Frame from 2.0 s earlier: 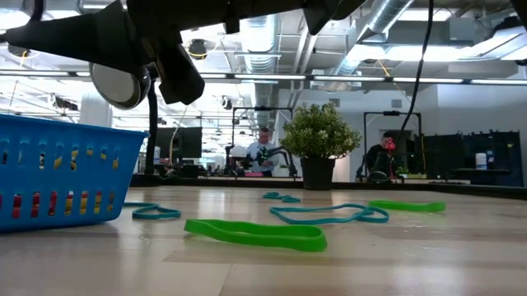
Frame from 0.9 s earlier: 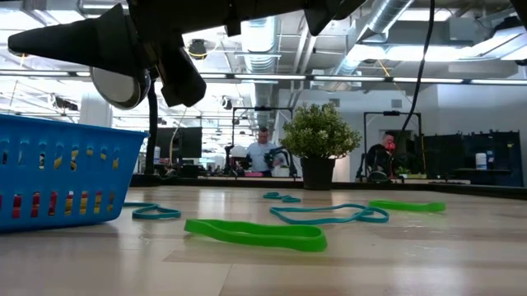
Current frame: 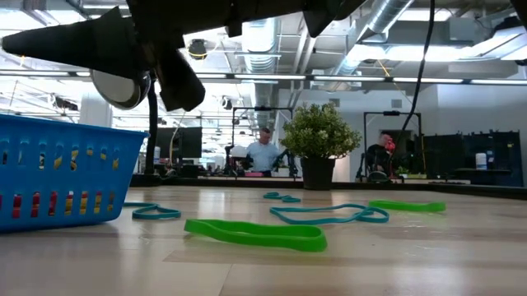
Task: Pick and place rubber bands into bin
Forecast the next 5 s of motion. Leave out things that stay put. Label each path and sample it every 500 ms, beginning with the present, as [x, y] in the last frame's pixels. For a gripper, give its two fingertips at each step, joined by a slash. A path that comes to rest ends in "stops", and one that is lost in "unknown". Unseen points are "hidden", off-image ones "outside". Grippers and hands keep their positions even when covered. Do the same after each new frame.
robot's left gripper: outside outside outside outside [31, 76]/[10, 71] [56, 68]/[41, 65] [104, 67]/[96, 68] [150, 88]/[141, 91] [224, 88]/[218, 85] [254, 121]/[252, 120] [262, 114]/[261, 112]
robot's right gripper: outside/[3, 41] outside outside outside outside [314, 10]/[320, 16] [372, 33]/[376, 39] [480, 131]/[483, 139] outside outside outside

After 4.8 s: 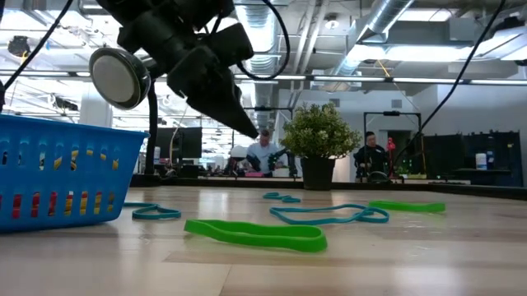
teal rubber band: hidden hidden hidden hidden [105, 81] [23, 39] [40, 86] hidden hidden hidden hidden
robot's left gripper: [257, 130]/[256, 129] [253, 65]/[253, 58] outside outside outside outside outside outside [197, 21]/[198, 16] [259, 104]/[255, 99] [288, 181]/[286, 183]
robot's right gripper: outside outside outside outside outside [43, 4]/[43, 4] [75, 61]/[84, 66] outside/[51, 3] outside outside outside/[471, 13]

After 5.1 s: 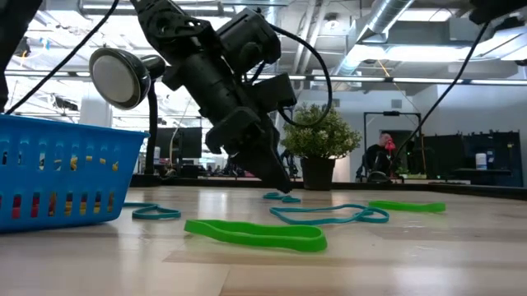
teal rubber band: [282, 197] [282, 197] [282, 197] [282, 197] [235, 132] [143, 116] [51, 101] hidden hidden hidden hidden
robot's left gripper: [293, 181]/[291, 183] [294, 180]/[293, 181] [299, 199]/[300, 202] [287, 205]/[287, 205] [241, 83]/[241, 83] outside outside outside [6, 90]/outside [4, 95]/outside [4, 94]/outside
robot's right gripper: outside/[469, 14] [474, 19]/[472, 30] [477, 20]/[475, 32] [477, 20]/[475, 32] [473, 22]/[471, 33] [432, 35]/[437, 44] [414, 38]/[421, 48] [398, 34]/[406, 45] [339, 60]/[347, 65] [379, 173]/[371, 169] [365, 191]/[359, 186]

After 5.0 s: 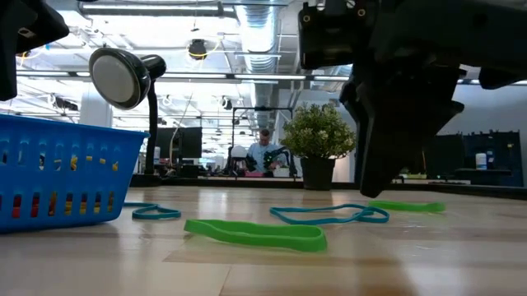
teal rubber band: [331, 215] [332, 210] [318, 206] [296, 210] hidden hidden hidden hidden hidden hidden hidden
robot's left gripper: [4, 94]/outside [4, 94]/outside [3, 95]/outside [17, 93]/outside [62, 16]/[53, 7] outside outside stops
robot's right gripper: [365, 191]/[359, 186] [369, 207]/[363, 201] [361, 218]/[359, 214] [222, 78]/[222, 78] outside outside outside outside outside outside outside

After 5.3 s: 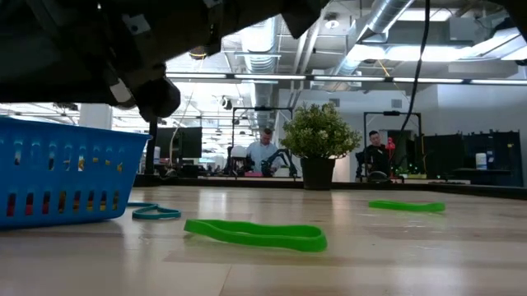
teal rubber band: [135, 210] [135, 210] [135, 210] [135, 210] [135, 210] [135, 210] [135, 210] [135, 210] [135, 210] [136, 209] [132, 78]
blue plastic basket: [68, 172] [68, 172] [68, 172] [68, 172] [68, 172] [57, 173] [32, 172] [26, 171] [24, 167] stops
robot's left gripper: outside [104, 13]/[101, 6] [149, 90]/[145, 88] [177, 67]/[170, 60] [195, 110]/[183, 104] [204, 155]/[191, 152] [131, 179]/[114, 179] [158, 184]/[130, 186] [169, 221]/[146, 227] [169, 217]/[168, 217] outside

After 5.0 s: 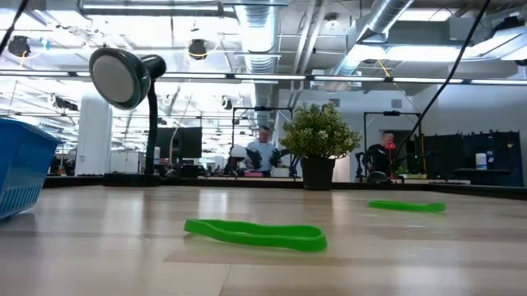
robot's right gripper: outside outside outside outside outside outside [270, 113]/[276, 122] [264, 143]/[270, 150] [252, 236]/[259, 232] [234, 230]/[240, 228] [206, 208]/[214, 209]

